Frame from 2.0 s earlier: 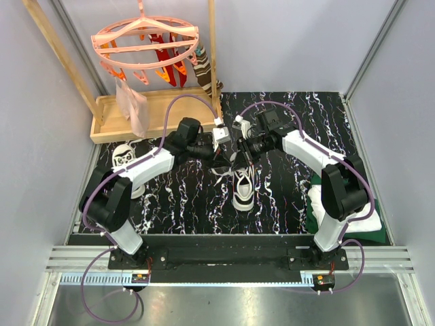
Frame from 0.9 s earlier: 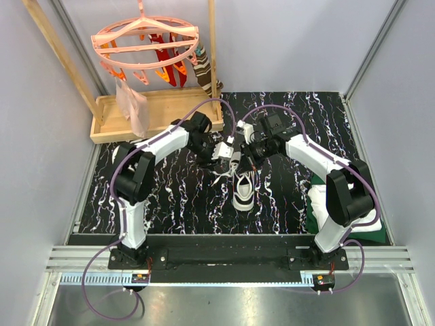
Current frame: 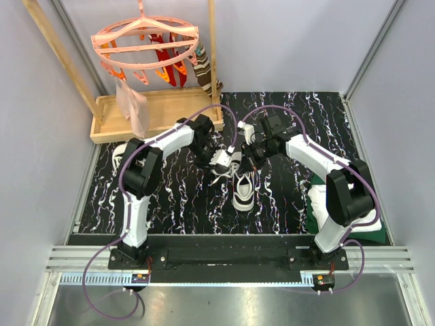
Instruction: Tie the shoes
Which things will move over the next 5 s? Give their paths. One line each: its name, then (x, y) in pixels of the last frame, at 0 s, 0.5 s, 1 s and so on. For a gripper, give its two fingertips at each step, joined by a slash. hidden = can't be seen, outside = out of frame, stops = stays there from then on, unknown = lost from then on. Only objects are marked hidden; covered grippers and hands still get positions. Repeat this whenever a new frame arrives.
robot's left gripper: (214, 167)/(211, 173) (216, 167)/(211, 173) (212, 168)/(211, 169) (206, 163)/(206, 163) (194, 179)/(194, 179) (220, 196)/(220, 196) (260, 201)/(260, 201) (268, 199)/(268, 199) (271, 195)/(263, 205) (239, 163)/(238, 173) (233, 159)/(233, 167)

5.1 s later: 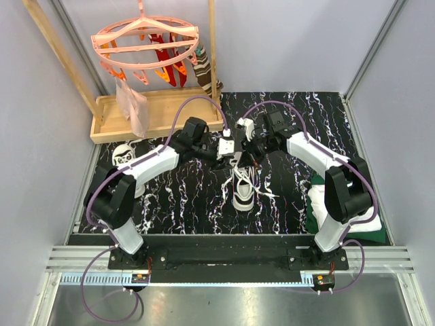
robot's left gripper: (233, 158)/(233, 167) (237, 154)/(237, 163) (239, 158)/(238, 165) (238, 164)/(238, 164) (238, 162)/(238, 162) (236, 160)/(236, 160) (236, 159)/(236, 159) (235, 159)/(235, 159) (227, 160)/(227, 160) (224, 162)/(224, 162) (222, 169)/(222, 169)
robot's right gripper: (239, 166)/(239, 166) (239, 165)/(239, 165) (240, 165)/(240, 165) (240, 166)/(240, 166) (239, 167)/(242, 163) (245, 171)/(249, 166) (244, 180)/(248, 176) (247, 178)/(247, 177) (248, 175)/(248, 175) stops

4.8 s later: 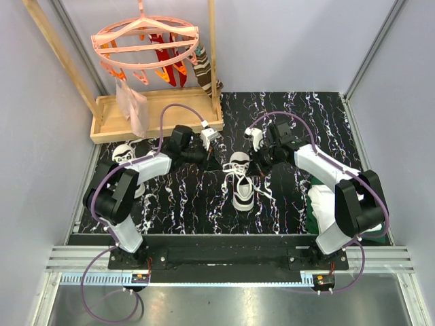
robot's left gripper: (223, 168)/(223, 168) (221, 169)/(221, 169) (222, 163)/(222, 163) (227, 155)/(227, 155) (222, 157)/(222, 157) (216, 162)/(220, 164) (227, 159)/(231, 166) (233, 160)/(238, 171) (233, 163)/(239, 171) (235, 163)/(240, 168) (236, 164)/(239, 168)
robot's right gripper: (247, 175)/(247, 175) (247, 174)/(247, 174) (248, 175)/(248, 175) (248, 175)/(248, 175) (248, 174)/(248, 174) (246, 173)/(246, 173) (245, 172)/(245, 172) (241, 171)/(241, 171) (237, 166)/(237, 166) stops

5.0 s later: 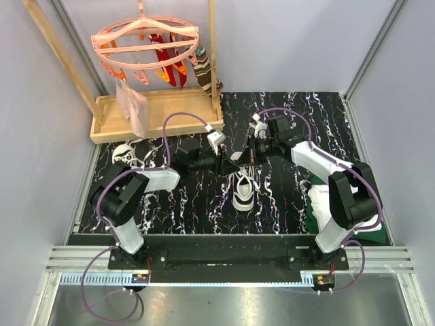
robot's right gripper: (237, 165)/(237, 165) (239, 165)/(239, 165) (238, 164)/(238, 164) (237, 164)/(237, 164) (238, 164)/(238, 164) (238, 162)/(244, 163) (244, 163)/(245, 163) (245, 174)/(250, 173) (249, 177)/(259, 175) (251, 177)/(252, 177) (248, 171)/(250, 171)

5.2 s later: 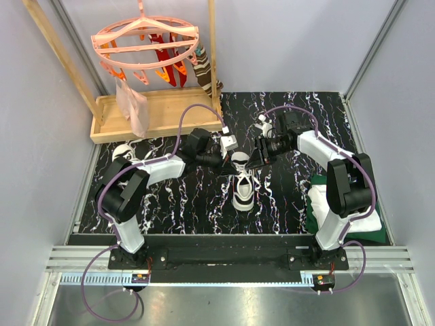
robot's right gripper: (246, 167)/(250, 167) (239, 168)/(242, 168) (237, 167)/(240, 167) stops

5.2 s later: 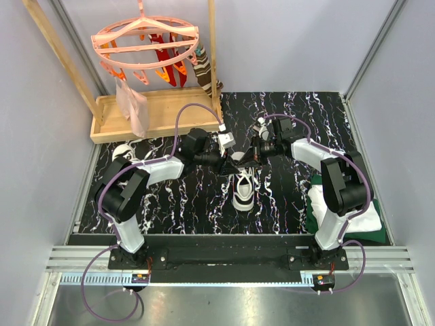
robot's right gripper: (238, 166)/(238, 166) (238, 164)/(238, 164) (240, 164)/(240, 164) (241, 164)/(241, 164) (243, 160)/(247, 163) (242, 166)/(247, 168) (243, 168)/(243, 168) stops

